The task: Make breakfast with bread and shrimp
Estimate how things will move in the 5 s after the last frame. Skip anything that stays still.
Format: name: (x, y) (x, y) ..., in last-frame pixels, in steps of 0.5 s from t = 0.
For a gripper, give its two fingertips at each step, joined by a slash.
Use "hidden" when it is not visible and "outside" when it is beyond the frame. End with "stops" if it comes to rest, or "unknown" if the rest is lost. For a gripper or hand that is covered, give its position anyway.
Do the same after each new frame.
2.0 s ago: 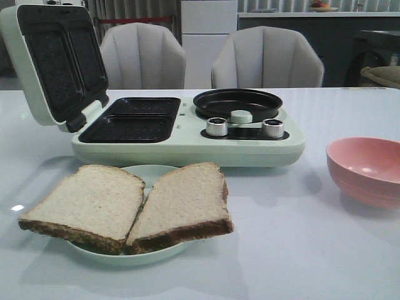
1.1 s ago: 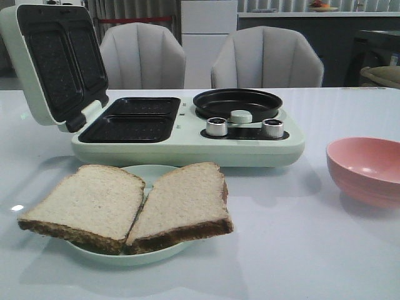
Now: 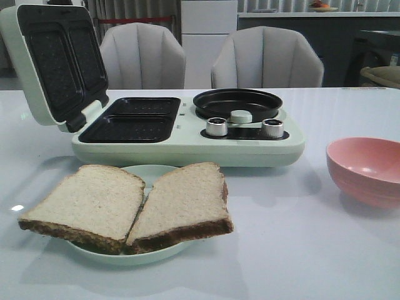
light bread slice: (86, 208) (86, 208) (86, 208) (86, 208) (86, 208) (86, 208) (86, 208) (88, 208) (90, 207) (93, 206) (100, 162)
robot's left gripper: outside outside outside outside outside outside (24, 176)/(3, 232) (45, 205)/(16, 258) (59, 193)/(33, 240) (55, 215)/(46, 231) (47, 170)/(41, 184)

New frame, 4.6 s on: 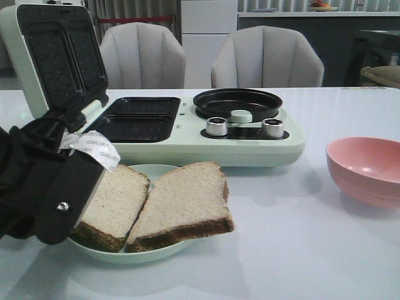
light bread slice: (94, 206) (103, 145) (112, 85) (136, 46) (148, 43) (148, 69) (147, 90) (146, 100) (146, 103) (144, 107) (143, 108)
robot's left gripper: (54, 214)/(45, 229) (43, 144)/(38, 158) (52, 74)/(50, 89) (105, 19)/(105, 31) (123, 21)/(124, 30) (128, 69)/(129, 76) (124, 91)/(125, 98) (125, 109)/(125, 116) (123, 94)/(126, 121) (117, 85)/(129, 115) (96, 63)/(119, 88)

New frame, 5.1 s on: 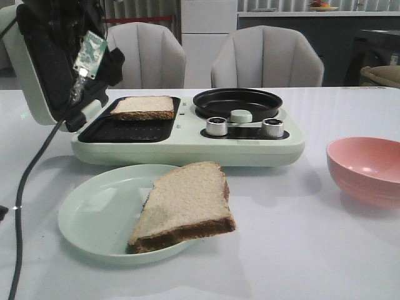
robot's left gripper: (89, 54)/(115, 79) outside outside stops
robot's right gripper: outside outside outside outside outside outside outside outside outside (312, 89)/(362, 110) (225, 145)/(263, 171)

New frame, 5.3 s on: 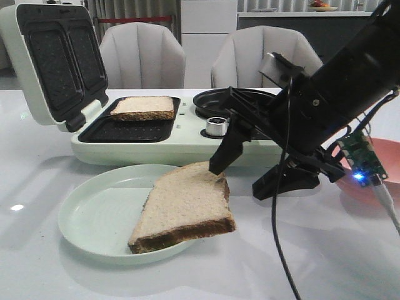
dark-crusted bread slice: (184, 208) (184, 209) (185, 187) (170, 156) (132, 112) (119, 98) (124, 106) (128, 114) stops
robot's right gripper: (216, 167)/(252, 190) (202, 179)/(236, 202) (199, 169)/(215, 180) (186, 88)/(201, 102) (149, 53)/(162, 66) (141, 75)/(154, 85) (138, 76)/(167, 92) outside outside outside outside

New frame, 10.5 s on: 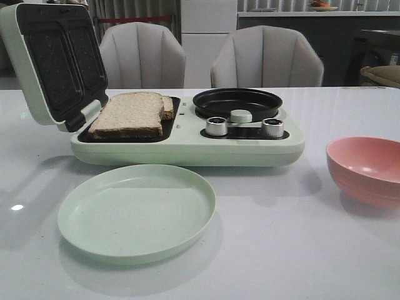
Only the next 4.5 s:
dark-crusted bread slice: (129, 116) (130, 116) (131, 119) (134, 123) (132, 120) stops
mint green sandwich maker lid: (55, 66) (73, 65) (128, 97) (134, 102) (130, 98) stops
robot's left gripper: (13, 21)/(24, 0) (51, 20)/(56, 6) (155, 55)/(160, 50) (175, 76)/(181, 73) (143, 22)/(150, 21) outside outside stops

